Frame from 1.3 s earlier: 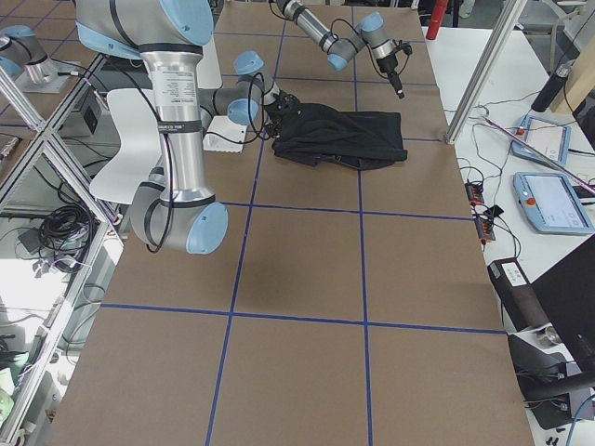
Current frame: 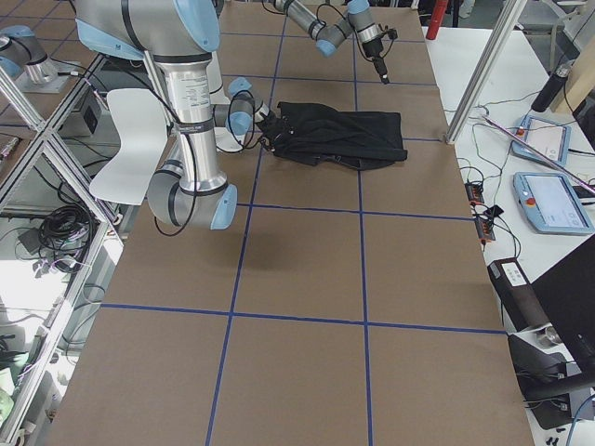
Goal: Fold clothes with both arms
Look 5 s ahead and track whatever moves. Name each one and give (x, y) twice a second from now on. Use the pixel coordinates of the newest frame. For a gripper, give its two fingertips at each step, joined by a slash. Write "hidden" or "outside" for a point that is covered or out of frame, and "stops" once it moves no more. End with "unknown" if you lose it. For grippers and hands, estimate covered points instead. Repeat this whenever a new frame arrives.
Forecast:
robot's left gripper: (384, 82)/(386, 85) (383, 82)/(386, 85) (383, 83)/(386, 85) (382, 83)/(386, 85) (382, 83)/(386, 85) (381, 83)/(385, 85) (380, 81)/(383, 83) (379, 81)/(382, 83) (378, 80)/(381, 82) (364, 70)/(367, 70) (322, 77)/(327, 75)
robot's right gripper: (292, 139)/(278, 152) (288, 140)/(274, 152) (285, 143)/(272, 154) (285, 144)/(273, 155) (285, 145)/(274, 155) (286, 145)/(274, 156) (286, 147)/(275, 157) (284, 150)/(277, 156) (281, 150)/(280, 151) (280, 145)/(280, 145) (280, 145)/(279, 146)

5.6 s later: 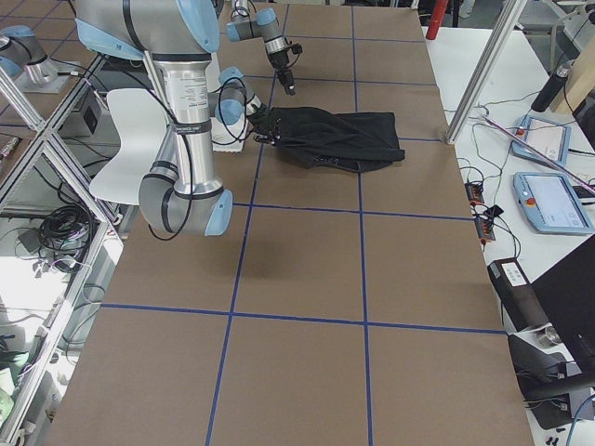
black shirt: (334, 139) (333, 139) (333, 139) (333, 139) (332, 139) (332, 138) (335, 138) (337, 137) (344, 137) (351, 138) (358, 140)
robot's left gripper: (290, 93)/(294, 94) (280, 103)/(283, 104) (275, 107)/(278, 108) (273, 109)/(275, 110) (272, 110)/(273, 111) (271, 103)/(271, 103) (280, 76)/(280, 76) (314, 71)/(314, 71) (347, 79)/(348, 79) (379, 91)/(379, 91) (389, 85)/(396, 86)
robot's right gripper: (279, 145)/(278, 146) (278, 145)/(277, 145) (277, 144)/(276, 145) (277, 143)/(276, 144) (276, 143)/(275, 143) (275, 140)/(274, 140) (275, 126)/(274, 127) (303, 120)/(302, 121) (338, 127)/(338, 128) (372, 136)/(371, 136) (404, 132)/(396, 142)

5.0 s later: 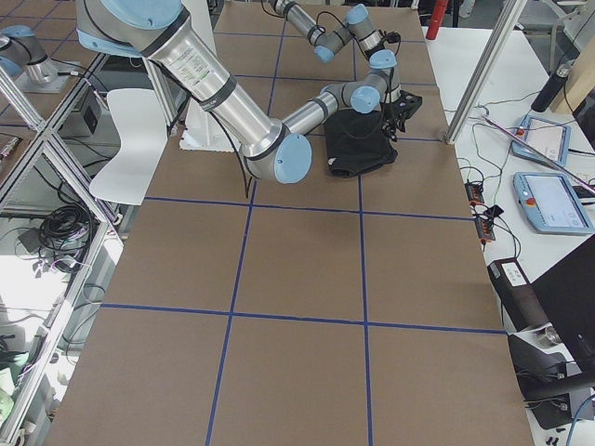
robot's left gripper: (389, 85)/(396, 86) (383, 76)/(389, 77) (367, 53)/(365, 58) (370, 24)/(363, 32) (360, 6)/(352, 15) (347, 8)/(340, 14) (347, 3)/(338, 10) stops
robot's right gripper: (404, 132)/(395, 142) (409, 140)/(397, 157) (398, 174)/(389, 196) (373, 217)/(369, 244) (357, 248)/(356, 279) (349, 264)/(352, 296) (344, 270)/(348, 302) (344, 268)/(348, 300) (343, 270)/(347, 302) (341, 271)/(344, 303) (337, 271)/(340, 302)

